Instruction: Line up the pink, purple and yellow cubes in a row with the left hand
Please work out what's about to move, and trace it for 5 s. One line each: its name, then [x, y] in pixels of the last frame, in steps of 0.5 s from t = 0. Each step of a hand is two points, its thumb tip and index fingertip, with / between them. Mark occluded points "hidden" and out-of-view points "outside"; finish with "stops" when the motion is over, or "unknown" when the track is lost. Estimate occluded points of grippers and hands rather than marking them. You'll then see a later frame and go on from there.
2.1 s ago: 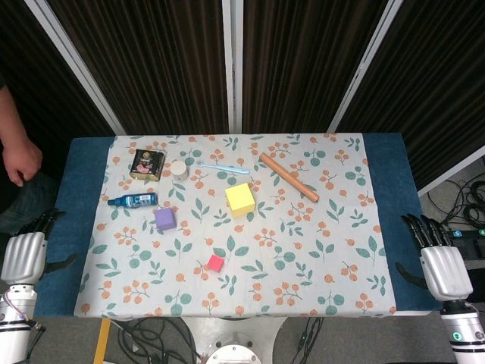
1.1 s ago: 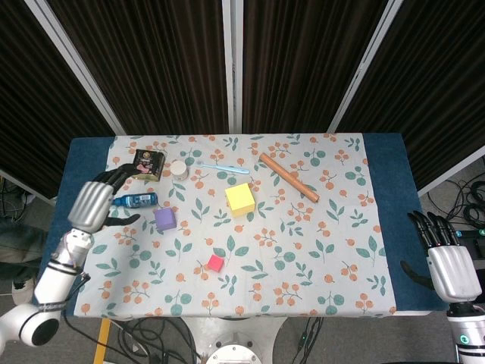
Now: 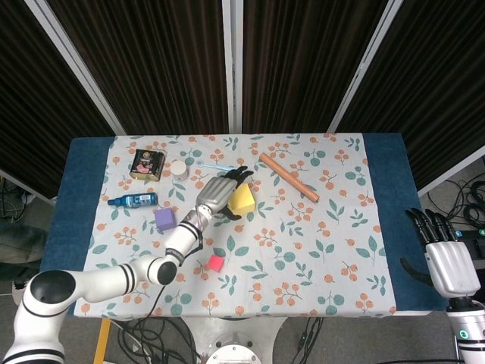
yellow cube: [240, 200] [240, 200] [241, 201] [239, 209] [229, 218] [224, 216] stops
purple cube: [165, 219] [165, 219] [165, 219] [165, 219] [165, 219] [165, 219] [165, 219] [165, 219] [166, 219] [173, 217] [187, 212]
left robot hand: [241, 217]/[253, 172] [244, 216]/[253, 178] [247, 215]/[254, 188] [242, 223]/[251, 203] [231, 232]/[243, 215] [220, 226]/[234, 204] [191, 223]/[204, 193] [162, 227]/[167, 199] [164, 231]/[166, 206] [171, 227]/[174, 206] [185, 222]/[190, 201]

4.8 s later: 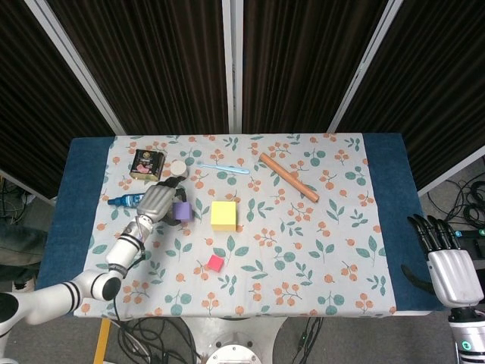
purple cube: [183, 212] [193, 212] [199, 213] [203, 214] stops
left robot hand: [180, 222]/[185, 201] [191, 221]/[197, 201] [197, 222]/[203, 202] [201, 222]/[207, 203] [204, 224]/[210, 204] [202, 226]/[210, 204] [187, 230]/[199, 207] [189, 262]/[208, 244] [204, 272]/[224, 256] [210, 273]/[226, 256] [211, 270]/[220, 256]
right robot hand: [402, 265]/[408, 217] [407, 265]/[415, 217] [408, 265]/[415, 216] [409, 265]/[416, 216] [410, 265]/[418, 217] [410, 265]/[418, 217] [408, 266]/[415, 218] [408, 271]/[416, 222] [411, 274]/[420, 225] stops

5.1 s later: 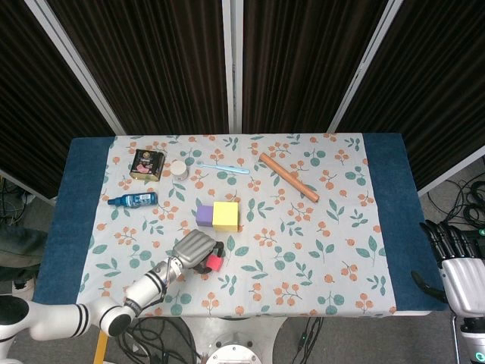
pink cube: [214, 262] [194, 250] [180, 221] [179, 214] [184, 214] [188, 214] [190, 215] stops
left robot hand: [211, 269]/[219, 256] [192, 257]/[196, 242] [180, 229]/[180, 213] [179, 221]/[179, 206] [185, 221]/[185, 206] [188, 221]/[189, 206] [191, 221]/[192, 206] [192, 222]/[196, 205] [184, 221]/[191, 196] [180, 218]/[187, 189] [186, 218]/[195, 188]

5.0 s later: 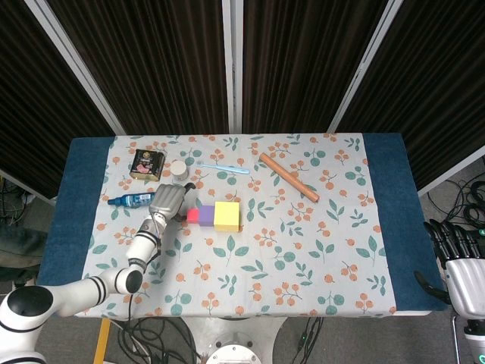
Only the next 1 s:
left robot hand: [186, 218]/[195, 188] [178, 215]/[184, 183] [108, 211]/[103, 170]
right robot hand: [415, 271]/[424, 223] [415, 271]/[424, 222] [405, 265]/[409, 220]

